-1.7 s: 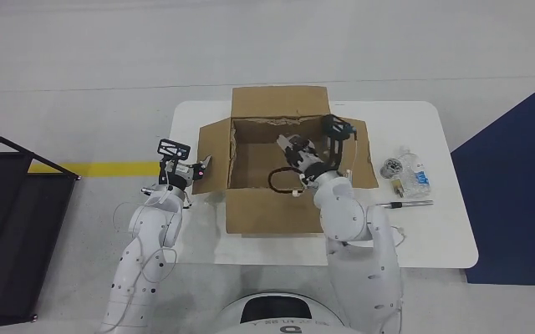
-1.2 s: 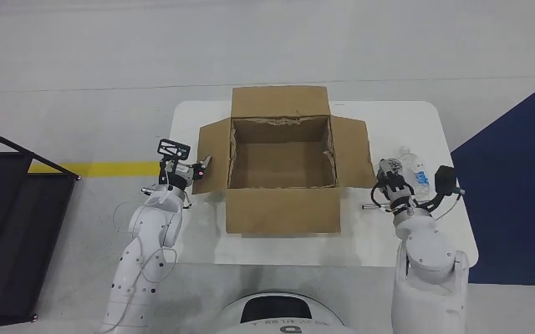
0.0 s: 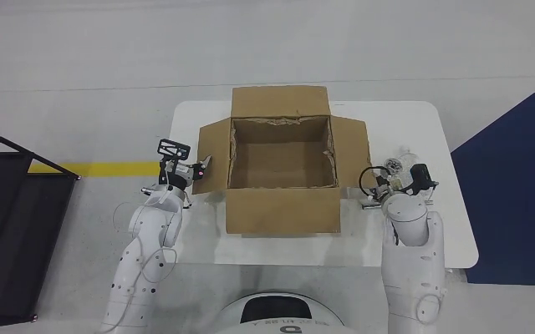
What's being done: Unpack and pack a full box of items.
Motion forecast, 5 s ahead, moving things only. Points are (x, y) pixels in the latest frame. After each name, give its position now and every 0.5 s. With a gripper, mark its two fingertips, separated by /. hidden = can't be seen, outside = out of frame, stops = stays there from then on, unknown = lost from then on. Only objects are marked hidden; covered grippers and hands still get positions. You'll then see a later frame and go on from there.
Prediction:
round metal flange: (381, 193) (383, 193) (384, 192) (385, 191) hidden hidden (388, 189) (387, 189) (387, 188) (388, 187) (399, 187)
robot's right gripper: (372, 173)/(378, 187) (374, 174)/(380, 190) (374, 172)/(381, 189) (372, 163)/(388, 200) (382, 158)/(393, 197) (381, 163)/(389, 197) (380, 178)/(382, 188) (375, 175)/(377, 186) (374, 176)/(377, 185) (377, 183)/(377, 184) (398, 185)/(398, 185)

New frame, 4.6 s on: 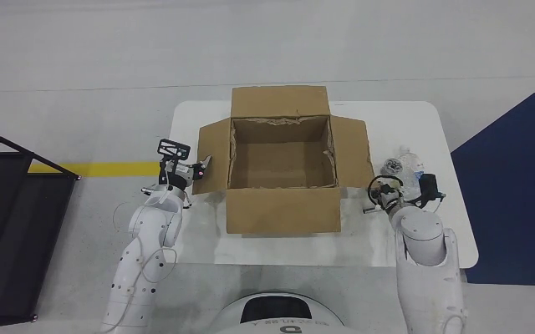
round metal flange: (388, 189) (401, 187) (386, 175) (360, 161) (307, 154) hidden hidden hidden (282, 159) stops
robot's right gripper: (377, 184)/(377, 185) (406, 185)/(406, 186) (385, 169)/(386, 169) (382, 168)/(383, 168) (282, 149)/(283, 149) (266, 152)/(266, 153) (265, 148)/(276, 152) (281, 116)/(317, 142) (398, 161)/(411, 198) (394, 196)/(401, 209) (393, 201)/(398, 210)

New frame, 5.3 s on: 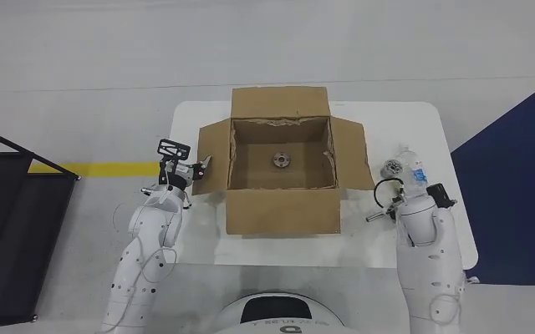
metal rod with black band: (399, 208) (402, 218) (401, 219) (401, 219) (404, 217) (412, 213) (398, 174) (351, 165) (298, 167) (289, 169) (293, 173)
robot's right gripper: (394, 205)/(398, 212) (406, 215)/(406, 216) (401, 212)/(404, 223) (402, 205)/(407, 221) (402, 215)/(403, 215) (412, 211)/(412, 212) (412, 172)/(412, 173) (312, 129)/(313, 130) (289, 157)/(290, 157) (277, 148)/(294, 162) (251, 130)/(288, 158)

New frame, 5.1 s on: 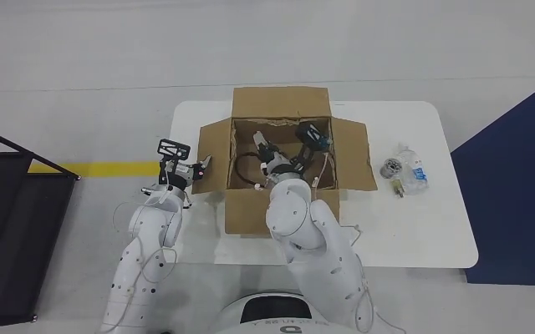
robot's right gripper: (252, 130)/(289, 159) (405, 138)/(402, 180) (406, 168)/(413, 210) (400, 179)/(407, 197) (400, 180)/(408, 196) (400, 179)/(408, 194) (397, 179)/(404, 192) (397, 179)/(403, 189) (407, 195)/(407, 196) (397, 183)/(411, 214) (382, 173)/(402, 209)

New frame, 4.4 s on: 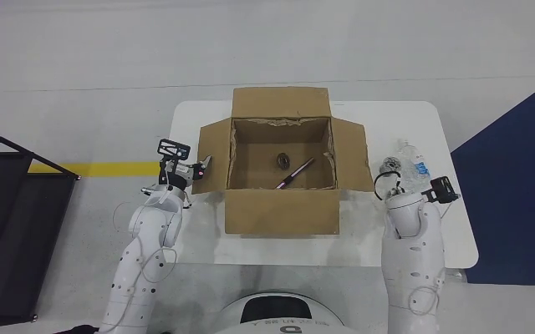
robot's right gripper: (399, 187)/(410, 211) (386, 173)/(406, 212) (361, 173)/(381, 196) (358, 177)/(369, 188) (384, 194)/(385, 195) (391, 191)/(392, 193) (409, 176)/(424, 218) (423, 179)/(435, 214) (455, 192)/(457, 218) (446, 193)/(450, 215) (438, 194)/(444, 217)

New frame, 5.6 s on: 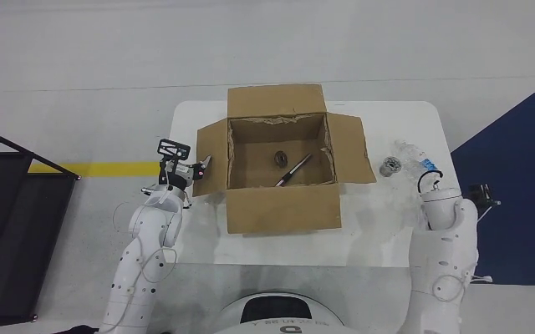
small brass-colored part: hidden hidden hidden (400, 162) (352, 150) hidden hidden (287, 147) hidden hidden (293, 161)
robot's right gripper: (432, 188)/(442, 218) (434, 191)/(442, 217) (439, 191)/(445, 213) (433, 164)/(432, 184) (337, 133)/(343, 150) (317, 131)/(326, 147) (263, 142)/(282, 154) (269, 131)/(293, 152) (264, 125)/(295, 158) (313, 113)/(328, 154) (411, 139)/(406, 185)

